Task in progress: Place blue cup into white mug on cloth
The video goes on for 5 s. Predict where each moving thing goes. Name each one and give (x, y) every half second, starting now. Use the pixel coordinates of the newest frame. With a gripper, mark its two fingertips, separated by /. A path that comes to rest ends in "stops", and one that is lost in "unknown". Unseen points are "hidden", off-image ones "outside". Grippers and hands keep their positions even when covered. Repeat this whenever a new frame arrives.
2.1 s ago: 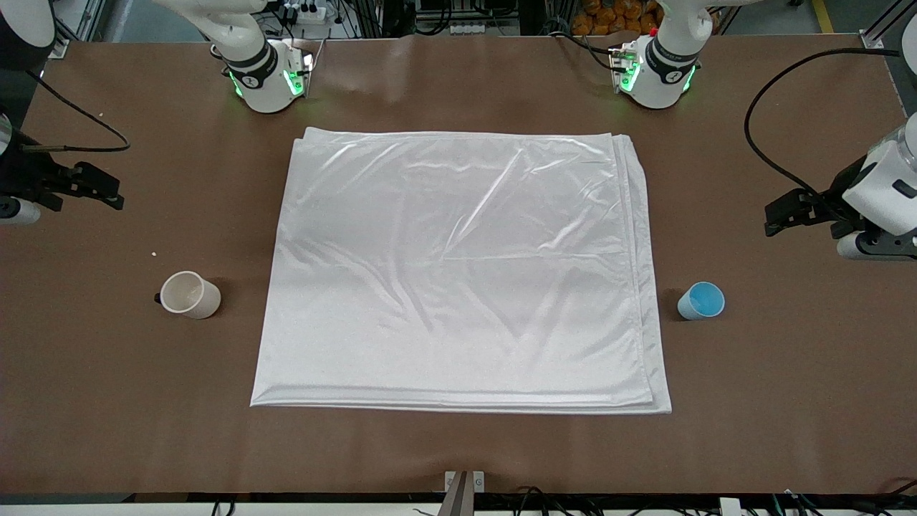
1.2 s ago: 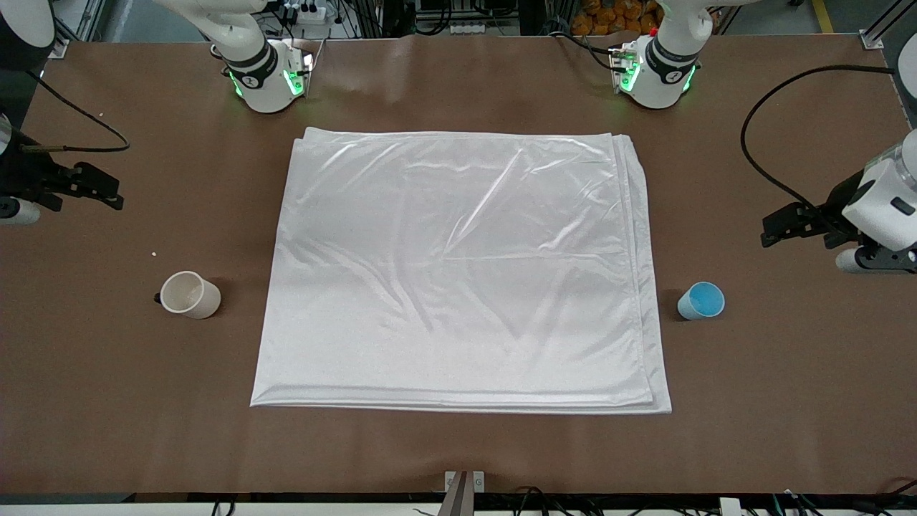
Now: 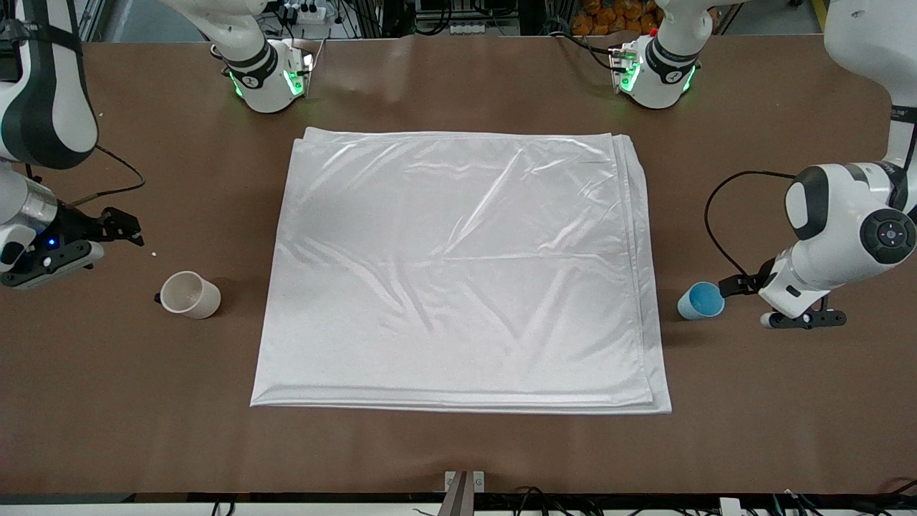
blue cup: (701, 301) (701, 301) (701, 301) (696, 299) (718, 278) (760, 245) (773, 227) (786, 213) (785, 217) (785, 216) (774, 219)
white mug with black handle: (189, 295) (189, 295) (189, 295) (189, 295) (189, 295) (189, 295) (189, 296) (190, 297) (179, 303) (181, 302) (231, 292)
robot's left gripper: (724, 294)/(766, 292) (711, 295)/(752, 294) (699, 298)/(730, 297) (706, 301)/(709, 301) (744, 277)/(746, 277) (781, 244)/(784, 244) (789, 228)/(791, 228) (801, 215)/(804, 215) (798, 221)/(801, 221) (801, 220)/(804, 220) (785, 216)/(788, 216)
robot's right gripper: (92, 262)/(139, 242) (102, 291)/(138, 258) (114, 304)/(138, 266) (130, 312)/(143, 273) (146, 318)/(152, 280) (152, 317)/(157, 280) (158, 312)/(161, 284) (161, 303)/(162, 295) (151, 312)/(152, 304) (143, 312)/(144, 303) (194, 314)/(195, 306)

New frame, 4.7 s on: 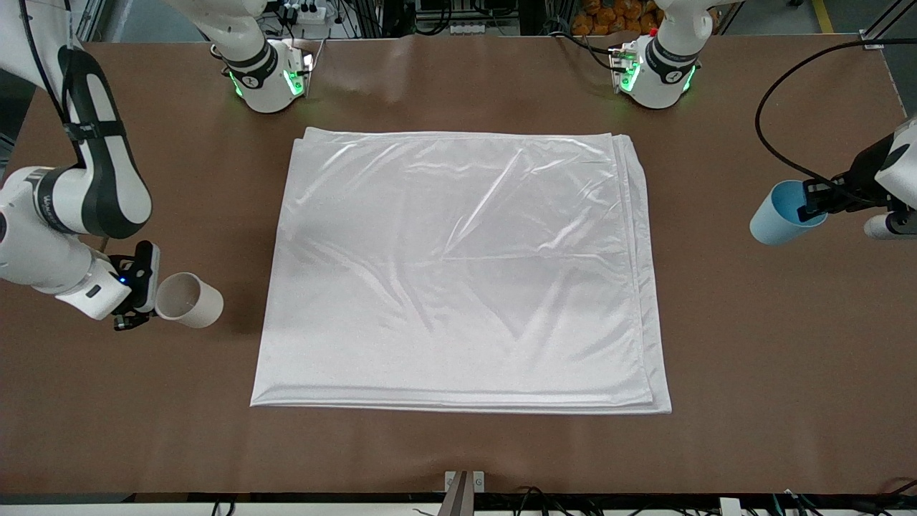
blue cup: (787, 214) (766, 223) (745, 232) (723, 235) (701, 234) (684, 232) (666, 226) (622, 214) (554, 209) (486, 214) (454, 224)
white mug with black handle: (188, 300) (260, 286) (332, 273) (381, 266) (414, 262) (433, 260) stops
robot's left gripper: (801, 217)/(803, 217) (774, 219)/(776, 219) (765, 233)/(768, 233) (740, 243)/(743, 243) (713, 240)/(716, 241) (702, 239)/(705, 240) (680, 230)/(683, 231) (648, 221)/(650, 221) (566, 205)/(568, 206) (502, 212)/(504, 212) (461, 222)/(463, 222)
robot's right gripper: (156, 313)/(157, 304) (229, 311)/(229, 302) (309, 292)/(308, 284) (359, 271)/(359, 263) (390, 272)/(390, 264) (401, 267)/(401, 259) (404, 268)/(405, 260) (392, 284)/(397, 251) (339, 275)/(357, 236) (269, 267)/(301, 228) (218, 238)/(264, 206)

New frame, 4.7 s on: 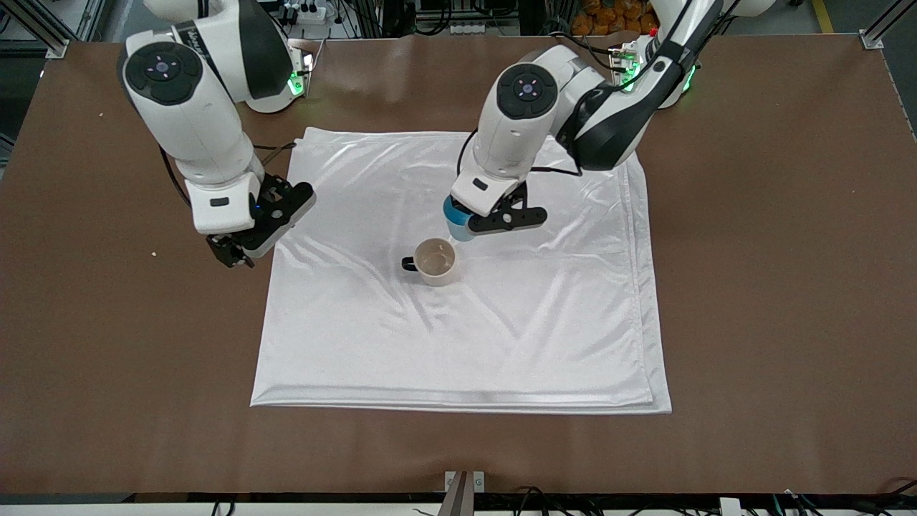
blue cup: (460, 218) (449, 229) (439, 240) (433, 249) (434, 256) stops
robot's left gripper: (478, 214)/(480, 214) (454, 226)/(456, 226) (449, 243)/(450, 242) (444, 238)/(446, 238) (448, 242)/(449, 242) (432, 250)/(458, 245) (463, 264)/(507, 252) (575, 248)/(626, 230) (689, 239)/(741, 223) (733, 229)/(786, 218) (739, 217)/(794, 207)
robot's right gripper: (249, 263)/(287, 226) (198, 224)/(250, 198) (150, 204)/(207, 187) (126, 219)/(181, 207) (129, 211)/(184, 206) (98, 201)/(154, 200) (70, 183)/(127, 185) (66, 179)/(123, 181) (60, 180)/(118, 183) (56, 190)/(114, 193) (55, 191)/(112, 195)

